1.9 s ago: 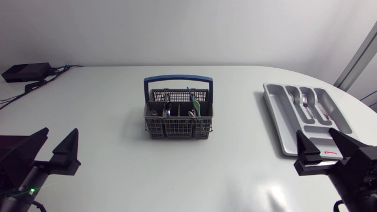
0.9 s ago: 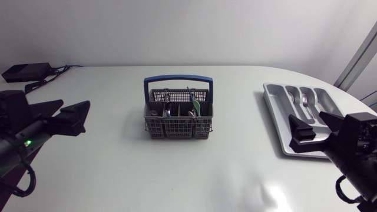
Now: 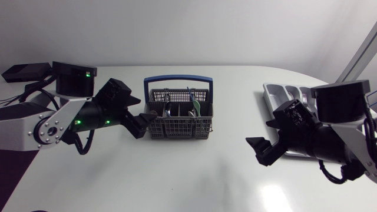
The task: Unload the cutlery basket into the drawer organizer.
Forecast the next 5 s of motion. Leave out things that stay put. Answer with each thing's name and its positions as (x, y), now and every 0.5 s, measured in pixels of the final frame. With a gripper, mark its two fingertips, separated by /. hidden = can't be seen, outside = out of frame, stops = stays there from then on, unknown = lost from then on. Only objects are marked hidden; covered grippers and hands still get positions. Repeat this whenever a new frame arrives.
blue chopstick: (168, 115) (168, 115) (171, 115) (172, 114) (173, 108) (175, 88) (199, 111) (210, 115) (211, 123) (229, 126) (277, 117)
robot's left gripper: (141, 100)/(158, 117) (162, 103)/(172, 116) (167, 107)/(171, 113) (172, 109)/(173, 110) (172, 98)/(172, 98) (165, 59)/(165, 60) (202, 99)/(202, 99) (211, 97)/(211, 98) (207, 97)/(210, 98) (178, 67)/(193, 81) (182, 93)/(185, 120)
robot's right gripper: (245, 142)/(267, 125) (237, 149)/(256, 130) (235, 149)/(254, 131) (235, 149)/(254, 131) (236, 148)/(255, 130) (241, 148)/(261, 126) (219, 141)/(236, 116) (206, 138)/(215, 125) (208, 136)/(209, 135) (232, 140)/(233, 140) (283, 129)/(283, 129)

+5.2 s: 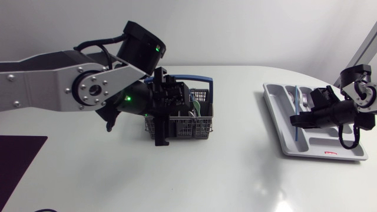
blue chopstick: (296, 114) (289, 125) (289, 128) stops
white plastic spoon: (191, 120) (191, 120) (191, 120) (191, 120) hidden hidden (191, 118) (192, 106) (201, 100) (218, 117) (225, 117)
robot's left gripper: (184, 99)/(185, 126) (192, 103)/(189, 127) (196, 98)/(192, 111) (193, 106)/(188, 115) (192, 109)/(188, 115) (193, 110)/(189, 116) (189, 104)/(186, 111) (187, 80)/(187, 80) (198, 80)/(198, 80) (212, 103)/(212, 104) (219, 102)/(219, 102)
robot's right gripper: (292, 126)/(293, 126) (289, 130)/(297, 130) (282, 130)/(298, 130) (280, 131)/(298, 130) (277, 135)/(295, 134) (276, 136)/(294, 134) (275, 136)/(293, 134) (277, 131)/(296, 128) (252, 123)/(270, 112) (222, 125)/(236, 113) (219, 125)/(225, 120)

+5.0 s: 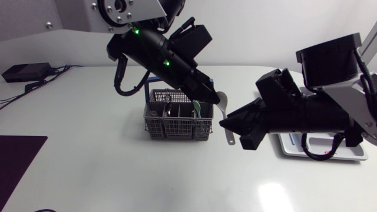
white plastic spoon: (225, 117) (227, 117) (257, 134) (307, 133) (335, 137) (338, 145) (335, 153) stops
green plastic spoon: (199, 115) (199, 115) (199, 115) (199, 115) (199, 115) (199, 115) (199, 115) (199, 115) (199, 115) (200, 114) (200, 105)
robot's left gripper: (219, 102)/(219, 102) (219, 92)/(219, 93) (198, 45)/(211, 57) (191, 48)/(200, 67) (196, 74)/(199, 95) (195, 87)/(194, 108) (199, 98)/(196, 116) (198, 97)/(196, 109) (198, 99)/(196, 107) (198, 102)/(197, 104) (200, 105)/(200, 105)
robot's right gripper: (219, 125)/(225, 120) (222, 126)/(222, 126) (254, 140)/(254, 140) (304, 137)/(304, 137) (335, 146)/(335, 146) (339, 148)/(340, 142) (341, 148)/(346, 132) (322, 157)/(329, 138) (319, 160)/(326, 140) (318, 163)/(324, 143) (317, 164)/(324, 143)

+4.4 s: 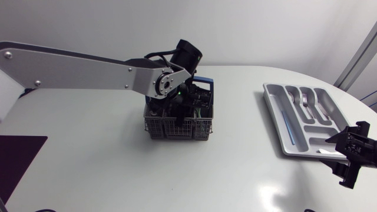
green plastic spoon: (200, 115) (200, 107) (200, 98) (216, 104) (234, 125) (236, 121) (238, 121) (233, 125) (221, 167) (218, 177) (218, 177)
robot's left gripper: (198, 101)/(197, 105) (199, 105)/(199, 106) (196, 82)/(196, 82) (204, 81)/(204, 81) (218, 111)/(218, 111) (221, 109)/(221, 109) (224, 110)/(224, 110) (222, 111)/(223, 113) (224, 113)/(226, 116) (206, 106)/(210, 116) (187, 100)/(194, 111)
robot's right gripper: (318, 163)/(324, 143) (318, 163)/(325, 143) (312, 166)/(320, 145) (288, 151)/(300, 128) (249, 144)/(262, 123) (235, 140)/(241, 128) (231, 130)/(233, 127) (232, 129)/(232, 129) (238, 131)/(238, 131) (225, 160)/(231, 149) (211, 174)/(218, 163)

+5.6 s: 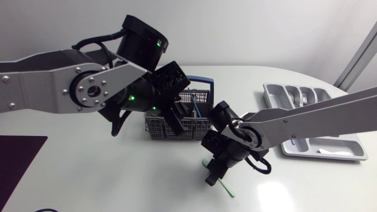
green plastic spoon: (218, 177) (224, 177) (275, 161) (318, 151) (334, 144) (333, 147) stops
robot's left gripper: (181, 98)/(189, 110) (181, 98)/(188, 109) (178, 88)/(187, 99) (181, 89)/(191, 98) (177, 89)/(187, 97) (178, 88)/(188, 96) (185, 91)/(195, 97) (188, 93)/(198, 97) (193, 92)/(197, 94) (200, 94)/(201, 94) (204, 62)/(205, 62)
robot's right gripper: (211, 173)/(215, 167) (216, 174)/(217, 173) (267, 159)/(267, 159) (320, 150)/(320, 150) (330, 145)/(330, 145) (335, 153)/(332, 138) (325, 141)/(330, 121) (298, 153)/(303, 133) (293, 157)/(298, 137) (290, 163)/(295, 142) (283, 159)/(290, 136)

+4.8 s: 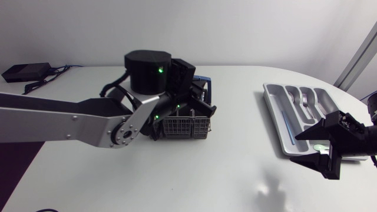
blue chopstick: hidden (204, 81) (211, 106) (214, 110) (228, 109) (262, 107) (297, 105) (298, 113) (292, 124) (285, 130) (285, 130)
robot's left gripper: (207, 80)/(207, 81) (210, 62)/(210, 62) (220, 86)/(220, 86) (221, 91)/(221, 91) (221, 88)/(224, 89) (188, 19)/(200, 19) (152, 62)/(162, 70) (150, 81)/(159, 92) (159, 93)/(166, 103) (163, 103)/(168, 110) (166, 98)/(172, 105)
robot's right gripper: (288, 162)/(294, 139) (271, 145)/(281, 121) (225, 139)/(236, 115) (210, 128)/(217, 116) (211, 125)/(212, 124) (233, 135)/(233, 134) (297, 113)/(297, 113) (292, 128)/(292, 128) (284, 126)/(299, 127) (282, 118)/(301, 118) (281, 116)/(300, 117)

